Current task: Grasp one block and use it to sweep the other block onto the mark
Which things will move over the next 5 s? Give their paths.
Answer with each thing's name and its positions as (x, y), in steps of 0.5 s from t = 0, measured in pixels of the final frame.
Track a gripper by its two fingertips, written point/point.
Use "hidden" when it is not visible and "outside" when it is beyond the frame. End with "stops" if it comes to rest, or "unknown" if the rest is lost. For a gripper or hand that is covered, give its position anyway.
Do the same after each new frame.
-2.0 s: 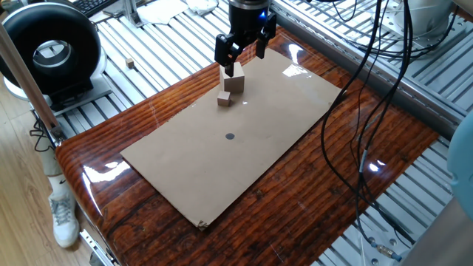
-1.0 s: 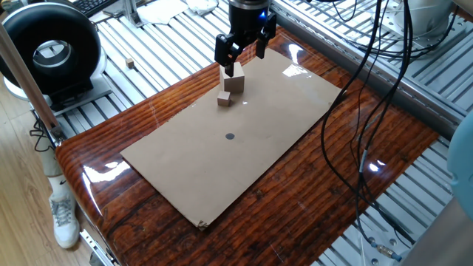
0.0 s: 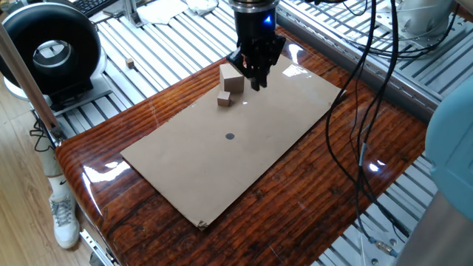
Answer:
gripper: (260, 87)/(260, 87) (252, 74)/(252, 74) (235, 59)/(235, 59) (229, 54)/(230, 54) (236, 67)/(237, 67) (235, 65)/(235, 65) (239, 58)/(244, 54) (229, 57)/(246, 46) (228, 58)/(247, 43) (237, 62)/(251, 40) (245, 62)/(250, 37)

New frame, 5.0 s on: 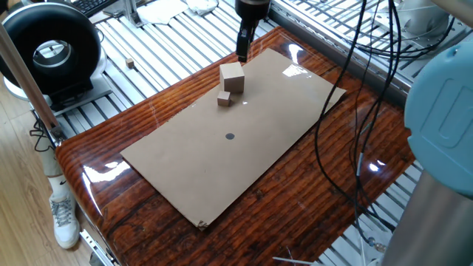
gripper: (245, 62)/(249, 37) (237, 66)/(240, 41) (236, 63)/(238, 38) (239, 61)/(239, 35) (239, 65)/(235, 41) (237, 74)/(232, 51) (232, 80)/(228, 57) (232, 82)/(227, 60) (231, 86)/(227, 65) (231, 89)/(228, 71) (231, 88)/(229, 74)

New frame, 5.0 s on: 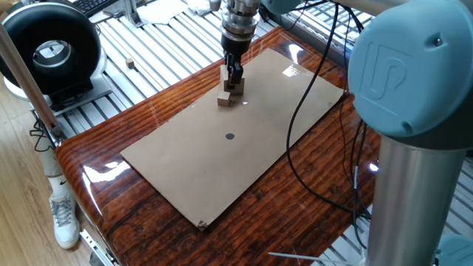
small wooden block: (224, 98) (224, 98) (224, 98) (223, 99) (221, 101) (219, 102) (217, 103) stops
gripper: (231, 88)/(229, 74) (230, 88)/(228, 74) (228, 89)/(226, 74) (223, 92)/(222, 76) (219, 96)/(219, 78) (217, 97)/(217, 82) (218, 94)/(219, 79) (219, 92)/(219, 75) (219, 92)/(219, 74) (222, 92)/(222, 74) (225, 90)/(224, 76)

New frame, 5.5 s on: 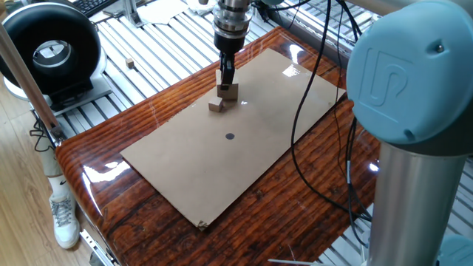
large wooden block: (227, 85) (227, 85) (225, 83) (220, 85) (217, 86) (212, 92) stops
gripper: (225, 89)/(224, 76) (223, 88)/(222, 76) (220, 88)/(220, 77) (217, 89)/(217, 77) (214, 90)/(214, 79) (209, 96)/(209, 86) (218, 90)/(217, 80) (220, 88)/(218, 78) (216, 89)/(215, 79) (211, 94)/(210, 84) (210, 98)/(209, 88)

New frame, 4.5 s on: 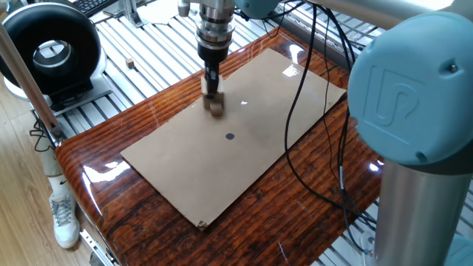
large wooden block: (213, 93) (213, 93) (215, 95) (215, 95) (215, 95) (215, 96) (216, 98) (216, 98) (217, 99) stops
small wooden block: (217, 110) (217, 112) (222, 121) (222, 123) stops
gripper: (213, 91)/(212, 82) (210, 96)/(209, 86) (210, 99)/(209, 89) (213, 98)/(212, 87) (213, 102)/(212, 89) (213, 103)/(212, 89) (214, 103)/(212, 88) (215, 102)/(214, 86) (215, 105)/(213, 88) (215, 108)/(214, 90) (216, 114)/(215, 95)

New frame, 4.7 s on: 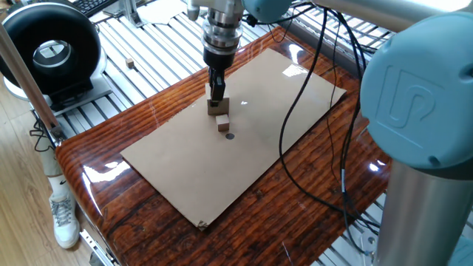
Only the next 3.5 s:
small wooden block: (222, 123) (224, 125) (225, 127) (225, 129) stops
gripper: (215, 107)/(214, 89) (215, 112)/(215, 94) (216, 116)/(215, 97) (218, 118)/(218, 99) (220, 120)/(219, 101) (220, 120)/(220, 101) (221, 115)/(220, 96) (223, 112)/(221, 88)

